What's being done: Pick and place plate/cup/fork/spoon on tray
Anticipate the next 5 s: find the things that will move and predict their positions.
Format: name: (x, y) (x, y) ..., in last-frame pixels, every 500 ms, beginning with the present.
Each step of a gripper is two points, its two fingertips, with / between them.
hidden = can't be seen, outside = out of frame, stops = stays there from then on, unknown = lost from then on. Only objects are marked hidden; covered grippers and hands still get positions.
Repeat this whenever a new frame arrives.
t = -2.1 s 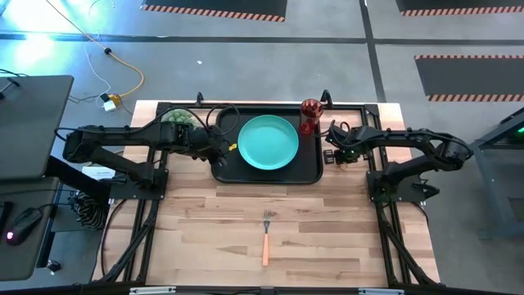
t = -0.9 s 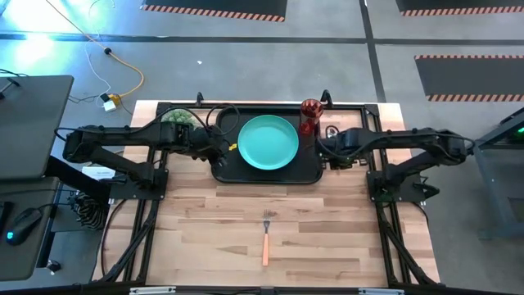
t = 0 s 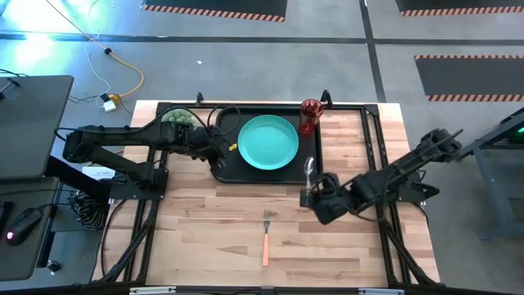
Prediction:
spoon with orange handle: (309, 183) (282, 193) (272, 186) (237, 211) (206, 229) stops
robot's left gripper: (223, 152)/(226, 157) (222, 154)/(224, 159) (216, 150)/(219, 155) (206, 148)/(208, 152) (196, 150)/(198, 154) (181, 155)/(183, 159) (180, 156)/(182, 160) (182, 154)/(184, 158) (185, 148)/(188, 151) stops
robot's right gripper: (307, 202)/(308, 202) (281, 213)/(282, 214) (275, 210)/(277, 210) (257, 226)/(258, 226) (245, 239)/(245, 239) (241, 229)/(241, 229) (241, 200)/(241, 200) (268, 167)/(268, 167) (308, 140)/(308, 140) (329, 144)/(329, 144) (333, 151)/(333, 151)

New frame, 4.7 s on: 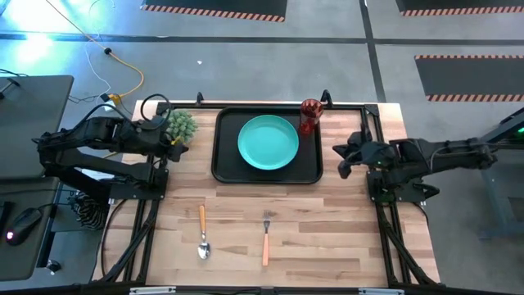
robot's left gripper: (184, 147)/(188, 148) (184, 147)/(188, 148) (187, 148)/(191, 149) (189, 149)/(194, 150) (190, 149)/(194, 150) (191, 150)/(196, 151) (197, 154)/(202, 155) (202, 164)/(207, 165) (207, 181)/(212, 183) (203, 203)/(208, 205) (197, 216)/(203, 217)
robot's right gripper: (332, 148)/(332, 148) (334, 152)/(334, 152) (334, 156)/(334, 156) (332, 162)/(332, 162) (330, 171)/(330, 171) stops

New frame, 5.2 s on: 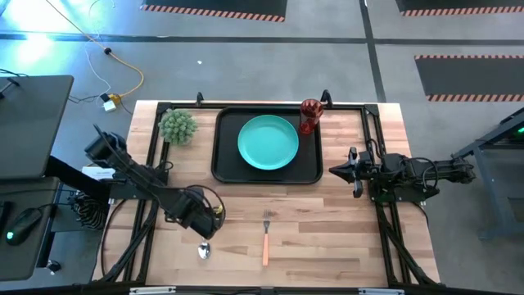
spoon with orange handle: (203, 232) (203, 232) (203, 232) (203, 232) (203, 232) (203, 232) (201, 225) (199, 215) (203, 194) (210, 171) (219, 151)
robot's left gripper: (198, 218)/(203, 218) (195, 225)/(203, 224) (197, 230)/(207, 229) (198, 228)/(208, 227) (198, 227)/(207, 226) (201, 225)/(203, 225) (201, 223)/(203, 224) (202, 209)/(204, 211) (207, 190)/(208, 192) (213, 170)/(212, 172) (225, 150)/(224, 152)

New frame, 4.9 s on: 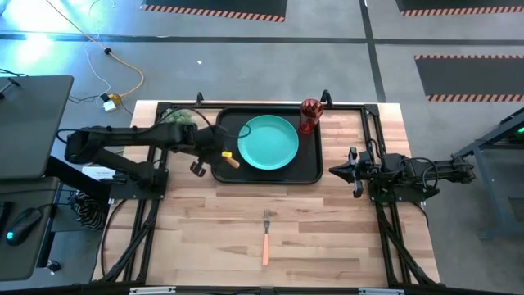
spoon with orange handle: (219, 152) (222, 143) (225, 145) (228, 146) (229, 145) (229, 146) (227, 145) stops
robot's left gripper: (223, 153)/(222, 155) (224, 145)/(223, 146) (225, 148)/(222, 149) (233, 148)/(230, 148) (230, 146)/(228, 147) (231, 149)/(228, 150) (228, 148)/(225, 148) (225, 150)/(223, 150) stops

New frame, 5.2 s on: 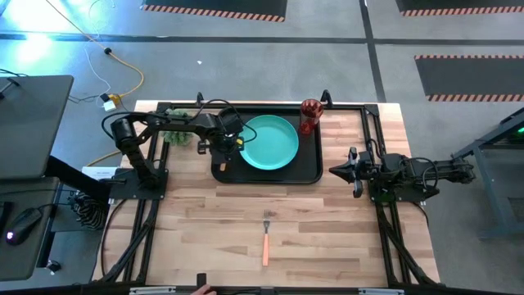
robot's left gripper: (229, 153)/(224, 154) (230, 153)/(225, 154) (228, 149)/(223, 151) (231, 161)/(230, 166) (243, 184)/(245, 188) (262, 199)/(264, 201) (272, 187)/(274, 190) (273, 179)/(276, 180) (278, 170)/(280, 171) (263, 169)/(269, 169) (268, 181)/(274, 182)

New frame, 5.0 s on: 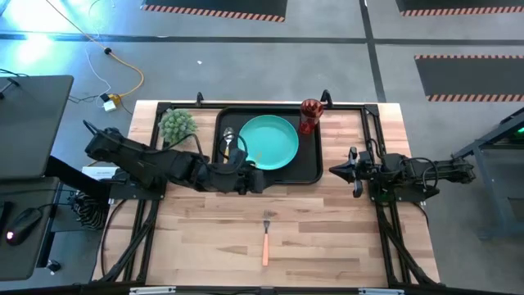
robot's left gripper: (268, 181)/(274, 182) (272, 181)/(277, 182) (280, 188)/(284, 190) (272, 195)/(278, 197) (264, 213)/(270, 214) (258, 220)/(262, 221) (264, 225)/(267, 226) (261, 232)/(268, 233) (262, 237)/(269, 238) (261, 234)/(268, 236) (258, 235)/(265, 236)

